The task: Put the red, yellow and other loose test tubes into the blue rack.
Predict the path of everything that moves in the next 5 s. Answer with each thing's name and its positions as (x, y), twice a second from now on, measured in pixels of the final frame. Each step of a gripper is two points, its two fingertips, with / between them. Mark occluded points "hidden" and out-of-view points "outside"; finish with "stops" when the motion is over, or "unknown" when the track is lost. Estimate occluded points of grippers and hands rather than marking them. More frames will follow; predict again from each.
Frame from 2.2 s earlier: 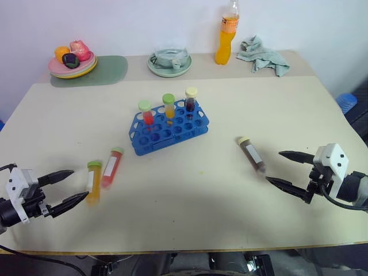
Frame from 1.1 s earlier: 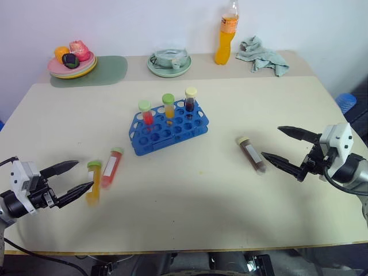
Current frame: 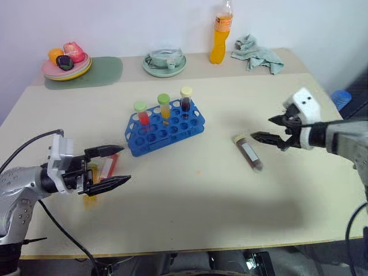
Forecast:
dark brown test tube with cream cap: (248, 153) (248, 153) (246, 152) (243, 151) (214, 126) (190, 107) (185, 108) (187, 107) (190, 106) (191, 109) (191, 113)
left gripper: (124, 148)/(131, 177) (139, 149)/(147, 180) (144, 156)/(152, 187) (144, 154)/(152, 183) (123, 130)/(141, 151) (102, 111)/(127, 125) (84, 113)/(113, 126) (76, 112)/(107, 123) (75, 108)/(107, 121) (84, 123)/(109, 140) (92, 138)/(112, 160)
right gripper: (268, 120)/(250, 135) (254, 143)/(239, 151) (240, 141)/(231, 146) (237, 139)/(229, 145) (214, 112)/(203, 118) (194, 93)/(181, 98) (190, 95)/(176, 99) (193, 93)/(179, 96) (195, 93)/(182, 96) (196, 97)/(183, 100) (197, 100)/(184, 103)

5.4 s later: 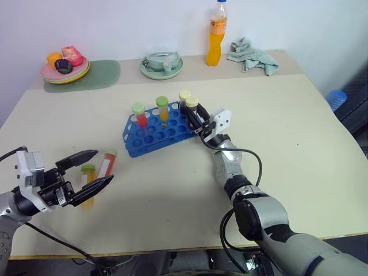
yellow test tube with green cap: (87, 187) (86, 188) (86, 189) (85, 189) (85, 189) (85, 188) (84, 189) (84, 188) (85, 187) (89, 185) (96, 184)
red test tube with pale green cap: (105, 171) (104, 171) (103, 172) (103, 172) (103, 172) (103, 171) (101, 172) (102, 172) (103, 171) (108, 170) (114, 170)
left gripper: (98, 151)/(114, 175) (99, 153)/(113, 178) (100, 153)/(114, 178) (97, 154)/(114, 174) (79, 153)/(102, 162) (58, 160)/(80, 160) (69, 175)/(81, 173) (67, 182)/(78, 182) (68, 181)/(77, 184) (72, 175)/(83, 180) (78, 170)/(89, 174)
right gripper: (197, 103)/(185, 106) (200, 103)/(183, 110) (204, 104)/(183, 116) (216, 110)/(197, 129) (235, 114)/(219, 137) (238, 122)/(228, 149) (235, 126)/(229, 156) (228, 131)/(227, 165) (220, 134)/(223, 171) (218, 133)/(221, 169) (218, 132)/(220, 168)

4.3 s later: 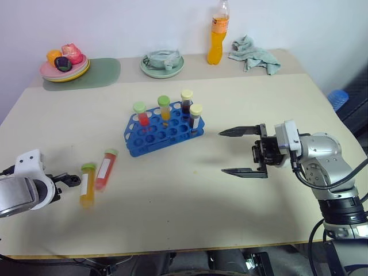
yellow test tube with green cap: (87, 186) (92, 184) (100, 184) (103, 184) (97, 185) (89, 187) (105, 171) (134, 108) (165, 109) (182, 117) (183, 117)
red test tube with pale green cap: (106, 170) (112, 170) (117, 171) (120, 171) (122, 170) (121, 170) (123, 170) (127, 169) (128, 168) (128, 168) hidden
left gripper: (70, 177)/(81, 182) (74, 172)/(85, 177) (86, 169)/(98, 172) (95, 169)/(107, 172) (96, 171)/(103, 174) (93, 174)/(97, 177) (105, 158)/(112, 158) (126, 94)/(140, 94) (159, 95)/(174, 99) (178, 105)/(192, 111) (180, 106)/(194, 112)
right gripper: (219, 134)/(221, 170) (218, 133)/(220, 168) (218, 132)/(219, 168) (217, 132)/(219, 168) (217, 133)/(219, 169) (217, 133)/(219, 170) (221, 133)/(221, 168) (241, 130)/(232, 158) (258, 141)/(243, 166) (263, 149)/(250, 173) (264, 147)/(250, 172)

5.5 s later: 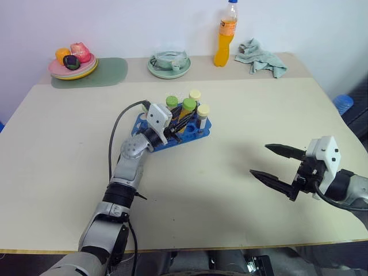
yellow test tube with green cap: (185, 117) (184, 122) (181, 127) (181, 128) (180, 128) stops
red test tube with pale green cap: hidden hidden hidden (129, 168) (128, 169) (128, 169) (128, 169) (129, 169) (128, 168) (120, 175) (106, 181)
left gripper: (182, 106)/(195, 112) (181, 111)/(198, 120) (180, 105)/(198, 121) (141, 104)/(164, 112) (114, 137)/(133, 139) (120, 148)/(133, 152) (131, 147)/(140, 153) (132, 144)/(142, 153) (132, 143)/(142, 152) (125, 153)/(133, 158) (116, 161)/(123, 163)
right gripper: (265, 145)/(250, 170) (266, 145)/(250, 169) (261, 142)/(246, 167) (247, 139)/(236, 168) (230, 136)/(224, 167) (222, 135)/(217, 165) (224, 136)/(218, 166) (226, 138)/(219, 168) stops

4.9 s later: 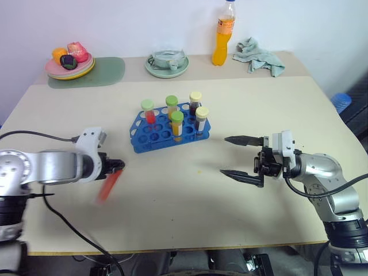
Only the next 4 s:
red test tube with pale green cap: (111, 181) (104, 139) (128, 117) (150, 123) (156, 127) (156, 128) (155, 130) stops
left gripper: (118, 163)/(125, 164) (102, 116)/(116, 119) (119, 95)/(135, 99) (143, 105)/(156, 110) (150, 112)/(163, 116) (149, 111)/(168, 120) (144, 116)/(166, 130) (122, 136)/(143, 152) (99, 154)/(122, 170)
right gripper: (224, 139)/(220, 171) (226, 136)/(222, 167) (235, 137)/(229, 167) (243, 138)/(235, 167) (247, 140)/(238, 169) (248, 142)/(239, 171) (246, 142)/(237, 171) (250, 145)/(239, 172) (255, 147)/(243, 171)

